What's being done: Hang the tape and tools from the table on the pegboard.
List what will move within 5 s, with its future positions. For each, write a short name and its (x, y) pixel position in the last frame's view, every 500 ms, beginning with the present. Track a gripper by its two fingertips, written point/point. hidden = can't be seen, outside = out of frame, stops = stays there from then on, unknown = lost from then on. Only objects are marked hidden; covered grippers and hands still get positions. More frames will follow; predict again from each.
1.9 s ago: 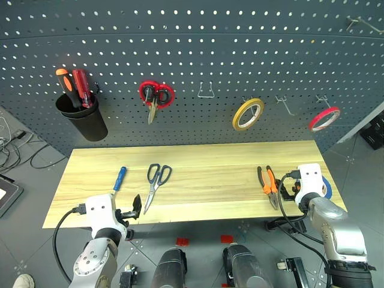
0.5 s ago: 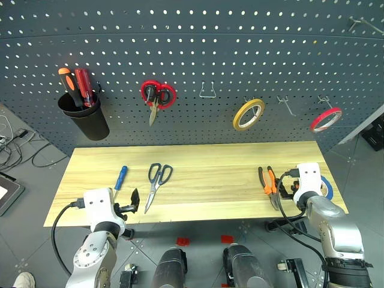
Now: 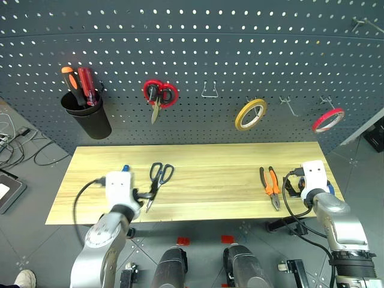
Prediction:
blue tape roll: (320, 188) (305, 181) (296, 168) (295, 163) (294, 157) (300, 139) (292, 119) (269, 109) (264, 102) (263, 96) (271, 94)
orange and black pliers: (271, 187) (263, 182) (256, 173) (257, 169) (258, 165) (257, 165) (256, 168) (258, 174) (258, 175) (257, 174) (260, 172)
blue-handled scissors: (158, 183) hidden (139, 186) (138, 182) (137, 179) (136, 180) (137, 183) hidden hidden (141, 185) (144, 181)
blue screwdriver: (120, 185) (110, 191) (98, 196) (96, 192) (95, 188) (94, 190) (96, 193) (100, 193) (101, 193) (100, 194) (103, 188)
left gripper: (125, 178)/(158, 178) (227, 141)/(242, 160) (244, 160)/(251, 185) (245, 159)/(252, 184) (245, 157)/(252, 183) (243, 151)/(254, 176) (227, 140)/(245, 163) (209, 128)/(231, 149) (206, 124)/(229, 145) (201, 145)/(221, 166) (190, 181)/(205, 205)
right gripper: (286, 179)/(312, 177) (294, 170)/(319, 167) (282, 170)/(305, 163) (283, 164)/(299, 160) (284, 158)/(293, 156) (282, 146)/(289, 142) (267, 132)/(275, 126) (247, 124)/(255, 118) (245, 120)/(257, 110) (252, 144)/(272, 130) (243, 184)/(268, 172)

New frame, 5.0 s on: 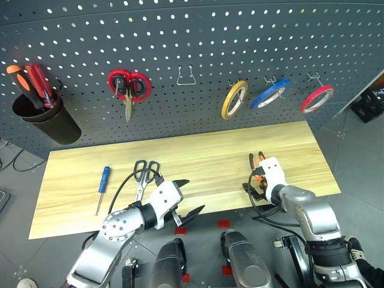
blue tape roll: (271, 94) (280, 94) (280, 92) (279, 91) (279, 91) (280, 90) (281, 91) (282, 91) (281, 91) (285, 91) (287, 91)
orange and black pliers: (260, 172) (264, 167) (266, 166) (264, 165) (262, 165) (261, 164) (261, 164) (260, 163) (260, 164) (264, 164) (267, 163)
blue screwdriver: (103, 188) (104, 182) stops
left gripper: (190, 181)/(205, 205) (186, 180)/(203, 203) (187, 174)/(205, 197) (187, 174)/(204, 197) (186, 174)/(204, 198) (186, 175)/(204, 198) (187, 172)/(205, 195) (188, 170)/(206, 193) (188, 169)/(206, 192) (193, 169)/(211, 192) (194, 171)/(212, 193)
right gripper: (243, 184)/(268, 172) (247, 170)/(270, 161) (255, 164)/(277, 157) (253, 161)/(275, 155) (252, 158)/(272, 152) (250, 155)/(269, 150) (247, 151)/(266, 146) (247, 151)/(264, 145) (246, 152)/(263, 145) (255, 158)/(270, 151) (259, 162)/(273, 155)

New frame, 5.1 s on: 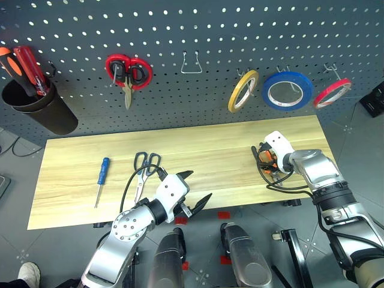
blue tape roll: (287, 91) (285, 91) (287, 96) (288, 115) (291, 123) (293, 117) (294, 114) (294, 114) (294, 114) (291, 104) (304, 91)
orange and black pliers: (268, 163) (257, 158) (224, 122) (215, 63) (205, 46) (215, 49) (215, 67) (218, 78) (217, 77) (209, 65) (213, 44)
blue-handled scissors: (144, 173) (144, 173) (147, 174) (157, 183) (162, 184) (161, 180) (160, 180) (160, 180) (160, 180) (157, 175) (152, 165)
blue screwdriver: (102, 180) (102, 180) (103, 178) hidden hidden hidden hidden hidden (119, 180) (113, 180) (110, 168)
left gripper: (194, 171)/(212, 193) (191, 170)/(211, 191) (173, 165)/(199, 182) (141, 145)/(175, 156) (134, 121)/(167, 129) (148, 104)/(179, 113) (156, 106)/(187, 116) (161, 110)/(190, 121) (157, 126)/(186, 133) (146, 155)/(175, 157) (138, 177)/(165, 178)
right gripper: (259, 162)/(274, 155) (249, 160)/(265, 154) (214, 124)/(234, 118) (201, 67)/(227, 57) (189, 50)/(215, 37) (202, 59)/(227, 41) (202, 70)/(229, 57) (202, 74)/(232, 59) (209, 89)/(237, 67) (212, 158)/(223, 130) (209, 180)/(214, 149)

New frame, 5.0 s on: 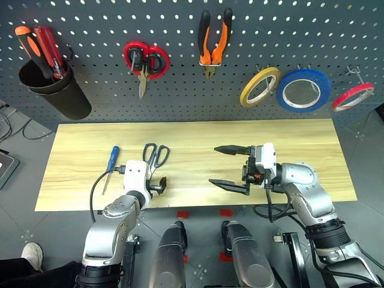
blue tape roll: (304, 91) (308, 85) (310, 85) (308, 87) (306, 89) (298, 92) (293, 92) (294, 87) (296, 83) stops
orange and black pliers: (213, 44) (212, 37) (212, 37) (212, 39) (211, 42) (207, 48) (204, 49) (200, 43) (198, 38) stops
blue-handled scissors: (152, 165) (152, 163) (152, 164) (160, 167) (167, 170) (170, 175) stops
blue screwdriver: (110, 168) (109, 166) (110, 166) (109, 167) (109, 169) (108, 172) (107, 173) (103, 172) stops
left gripper: (138, 177)/(165, 178) (136, 173)/(160, 174) (141, 167)/(157, 168) (148, 169)/(160, 171) (155, 170)/(164, 175) (156, 173)/(167, 179) (152, 172)/(171, 178) (152, 177)/(175, 186) (148, 182)/(170, 192) (151, 182)/(166, 191) (158, 178)/(165, 185)
right gripper: (209, 180)/(214, 149) (204, 172)/(211, 143) (203, 166)/(213, 138) (208, 157)/(220, 129) (213, 148)/(227, 120) (213, 146)/(229, 117) (212, 151)/(228, 124) (213, 170)/(227, 141) (212, 188)/(221, 155) (211, 188)/(219, 155) (209, 184)/(219, 152)

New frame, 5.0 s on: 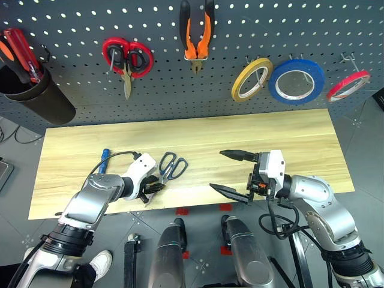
blue tape roll: (296, 82) (295, 81) (295, 81) (294, 88) (290, 100) (286, 105) (285, 105) (288, 106) (294, 108) (291, 107) (289, 107)
orange and black pliers: (197, 37) (194, 36) (194, 36) (199, 45) (206, 60) (206, 67) (206, 67) (210, 68) (216, 69) (213, 69) (212, 69)
blue-handled scissors: (167, 174) (169, 179) (170, 163) (167, 137) (156, 118) (160, 113) (161, 112) (141, 105) (143, 109) (150, 109) (154, 102)
blue screwdriver: (102, 170) (101, 171) (100, 171) (101, 172) hidden hidden hidden hidden (117, 176) hidden hidden
left gripper: (158, 178)/(165, 185) (160, 184)/(163, 188) (162, 169)/(165, 173) (162, 147)/(165, 150) (152, 129)/(156, 133) (156, 127)/(161, 130) (158, 127)/(164, 131) (137, 123)/(144, 126) (140, 125)/(146, 128) (146, 124)/(151, 128) (142, 122)/(154, 128)
right gripper: (209, 184)/(219, 152) (209, 180)/(220, 149) (208, 173)/(220, 142) (207, 155)/(220, 124) (205, 142)/(221, 111) (207, 140)/(223, 109) (209, 142)/(226, 112) stops

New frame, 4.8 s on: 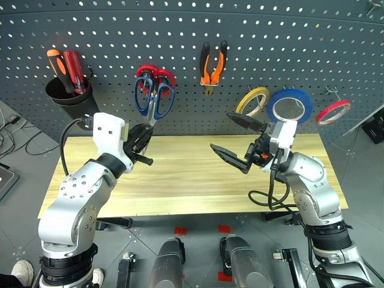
blue tape roll: (289, 107) (289, 107) (293, 103) (296, 98) (302, 86) (302, 84) (302, 83) (300, 86) (293, 98) (293, 106) (292, 106)
orange and black pliers: (212, 69) (212, 69) (212, 63) (212, 57) (208, 40) (207, 37) (206, 35) (207, 39) (209, 57) (214, 67) (213, 67)
blue-handled scissors: (152, 109) (155, 90) (153, 88) (151, 85) (142, 73) (139, 69) (137, 70) (138, 72) (148, 85) (158, 91) (156, 91)
blue screwdriver: hidden (115, 178) (113, 175) (112, 172) (107, 167) (106, 167) (106, 167) (125, 154) (98, 110) (45, 35) hidden
left gripper: (148, 124)/(153, 127) (133, 121)/(157, 128) (113, 145)/(139, 152) (94, 169)/(122, 175) (97, 155)/(121, 161) (103, 157)/(116, 161) (108, 158)/(115, 161) (127, 147)/(134, 152) (96, 110)/(104, 112) (42, 37)/(52, 38) (49, 52)/(64, 53)
right gripper: (210, 144)/(226, 114) (211, 143)/(227, 114) (195, 154)/(208, 124) (179, 165)/(190, 134) (179, 154)/(193, 128) (180, 152)/(195, 127) (182, 151)/(197, 125) (197, 150)/(211, 123) (200, 115)/(221, 93) (194, 86)/(218, 67) (198, 90)/(221, 71)

